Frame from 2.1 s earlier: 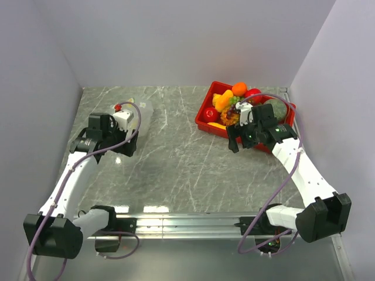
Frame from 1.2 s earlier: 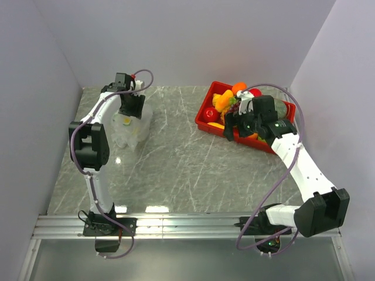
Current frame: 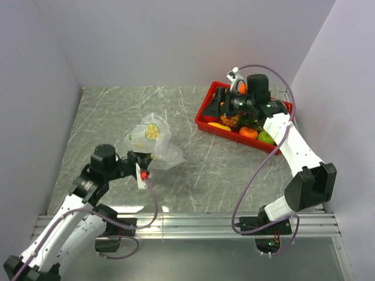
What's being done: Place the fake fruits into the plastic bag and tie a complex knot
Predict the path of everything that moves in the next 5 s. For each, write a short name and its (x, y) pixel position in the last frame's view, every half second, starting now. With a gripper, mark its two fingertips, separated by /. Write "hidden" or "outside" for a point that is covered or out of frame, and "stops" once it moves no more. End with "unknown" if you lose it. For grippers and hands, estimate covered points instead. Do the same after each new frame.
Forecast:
translucent plastic bag with lemon print: (154, 142) (154, 145) (155, 146) (159, 150) (165, 158) (166, 169) (163, 174) (155, 150) (151, 135) (154, 139) (154, 140)
robot's left gripper: (155, 154)/(155, 154) (155, 159)/(155, 159) (156, 160)/(156, 160) (149, 169)/(149, 169) (140, 145)/(147, 166) (142, 124)/(159, 140) (151, 147)/(164, 156) (136, 111)/(136, 111) (138, 105)/(138, 105) (143, 109)/(143, 109) (146, 112)/(146, 112)
robot's right gripper: (201, 113)/(213, 113) (174, 138)/(184, 135) (171, 130)/(171, 130) (201, 98)/(201, 98) (189, 125)/(189, 125) (187, 139)/(187, 139) (189, 150)/(189, 150) (195, 179)/(195, 179) (196, 184)/(197, 162) (183, 130)/(197, 119) (165, 131)/(170, 129)

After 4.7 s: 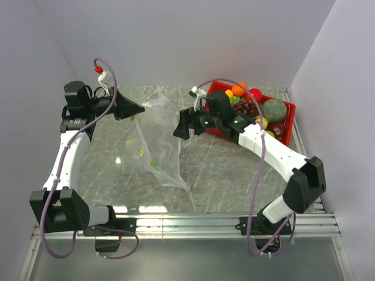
translucent plastic bag with lemon print: (155, 140) (154, 139) (152, 138) (154, 141) (155, 141) (158, 123) (155, 131) (155, 129) (154, 130) (155, 130) (157, 129)
robot's left gripper: (144, 109)/(144, 109) (144, 109)/(144, 109) (118, 102)/(125, 99) (122, 122)/(138, 121) (123, 129)/(123, 129) (134, 117)/(134, 117) (138, 120)/(138, 120) (138, 119)/(138, 119) (138, 121)/(138, 121) (140, 121)/(140, 121) (135, 118)/(135, 118)
robot's right gripper: (174, 133)/(187, 126) (169, 136)/(169, 136) (184, 136)/(184, 136) (181, 139)/(181, 139) (192, 126)/(192, 126) (190, 120)/(203, 114) (153, 134)/(160, 119) (161, 183)/(162, 178) (163, 150)/(169, 132) (145, 154)/(153, 139) (167, 166)/(167, 166)

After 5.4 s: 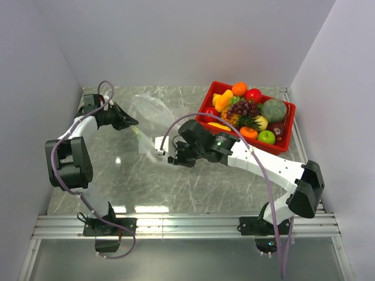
translucent plastic bag with lemon print: (161, 130) (163, 129) (166, 128) (168, 127) (168, 127) (168, 127) (168, 127) (169, 128) (170, 129) (166, 132) (165, 131)
dark red grape bunch: (240, 108) (240, 108) (240, 108) (240, 108) (239, 105) (238, 94) (236, 84) (196, 84) (166, 113) (160, 141) (160, 142)
robot's right gripper: (176, 164)/(176, 158) (178, 128)/(187, 112) (225, 104)/(241, 96) (235, 111)/(247, 100) (236, 111)/(243, 103) (241, 104)/(241, 104) (243, 84)/(243, 84) (202, 73)/(202, 73) (167, 112)/(167, 112) (161, 156)/(167, 141) (171, 176)/(175, 160)

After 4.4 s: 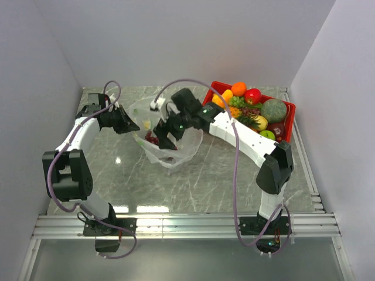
small orange pineapple: (236, 118) (236, 118) (236, 118) (235, 118) (235, 118) (234, 117) (234, 110) (218, 92) (162, 102) (160, 121) (162, 135)
yellow-orange mango: (224, 101) (224, 101) (224, 101) (224, 101) (224, 101) (223, 102) (224, 105) (225, 116) stops
robot's right gripper: (160, 148)/(167, 133) (173, 183)/(176, 167) (205, 106)/(218, 94) (240, 116)/(254, 106) (239, 128)/(251, 117) (243, 126)/(247, 122) (246, 120)/(249, 117) (228, 94)/(232, 90) (171, 126)/(173, 121) (170, 129)/(173, 125) (168, 151)/(177, 137)

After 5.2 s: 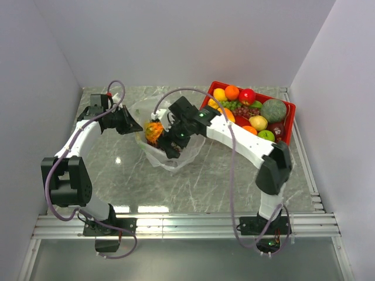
yellow-orange mango: (226, 117) (226, 117) (226, 117) (226, 117) (226, 116) (226, 115) (227, 114) (216, 111) (189, 136) (169, 154) (170, 152)
robot's left gripper: (142, 129)/(142, 129) (142, 130)/(142, 130) (146, 120)/(146, 120) (139, 124)/(139, 124) (138, 124)/(139, 124) (138, 127)/(139, 126) (137, 126)/(137, 126) (141, 128)/(141, 128) (141, 129)/(141, 129) (139, 128)/(139, 128) (136, 125)/(136, 125)
robot's right gripper: (168, 158)/(176, 143) (179, 181)/(179, 180) (174, 163)/(178, 145) (209, 110)/(223, 101) (221, 116)/(235, 111) (220, 123)/(233, 118) (223, 122)/(234, 118) (202, 108)/(213, 99) (165, 158)/(172, 145) (190, 121)/(204, 109) (254, 116)/(272, 114)

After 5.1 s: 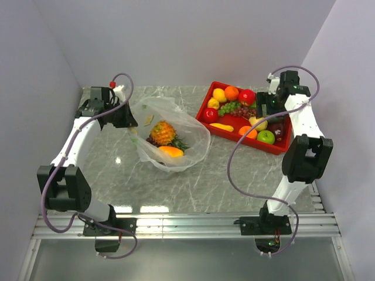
green apple: (266, 138) (266, 138) (265, 137) (264, 136) (264, 134) (210, 127) (172, 130) (175, 144) stops
red apple: (210, 115) (210, 115) (210, 115) (210, 115) (210, 115) (210, 115) (210, 115) hidden (210, 115) (213, 111) (218, 103)
robot's right gripper: (257, 118)/(275, 116) (268, 115)/(284, 114) (256, 140)/(271, 138) (259, 140)/(275, 139) (256, 140)/(271, 139) (208, 116)/(221, 108) (166, 139)/(175, 126) (182, 138)/(194, 125) (216, 109)/(231, 106) (207, 114)/(221, 114) (205, 120)/(218, 119)

